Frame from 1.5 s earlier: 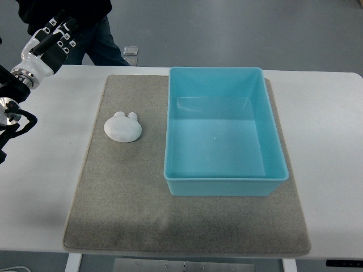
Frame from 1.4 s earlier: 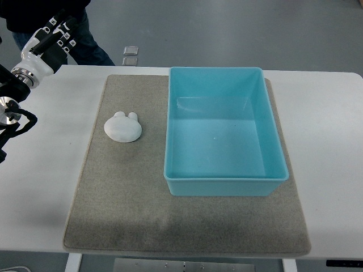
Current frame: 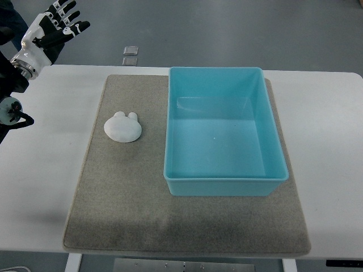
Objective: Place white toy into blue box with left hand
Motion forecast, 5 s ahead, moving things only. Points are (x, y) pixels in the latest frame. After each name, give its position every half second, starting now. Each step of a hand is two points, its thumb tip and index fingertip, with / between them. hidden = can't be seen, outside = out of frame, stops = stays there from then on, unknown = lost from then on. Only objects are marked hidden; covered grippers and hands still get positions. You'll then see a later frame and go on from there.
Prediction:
left robot hand: (89, 24)/(70, 0) (95, 45)/(85, 14) (102, 65)/(100, 28) (108, 86)/(115, 41) (105, 100)/(120, 57) (103, 114)/(125, 73) (107, 132)/(133, 96) (110, 136)/(134, 108) (114, 139)/(136, 113) (118, 141)/(139, 116) (121, 131)/(135, 111)

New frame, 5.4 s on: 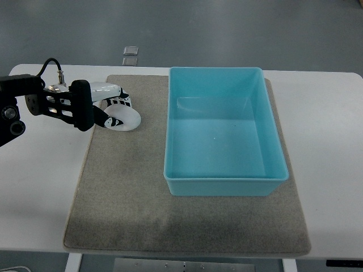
white plush toy: (122, 116) (163, 128) (205, 140) (217, 150) (218, 153) stops
left robot hand: (123, 123)/(131, 107) (163, 135)/(174, 119) (203, 147)/(216, 132) (214, 157)/(229, 143) (207, 162)/(240, 134) (191, 120)/(219, 92) (171, 46)/(174, 27) (125, 0)/(125, 0) (82, 21)/(95, 10) (68, 34)/(81, 22) (73, 40)/(86, 28)

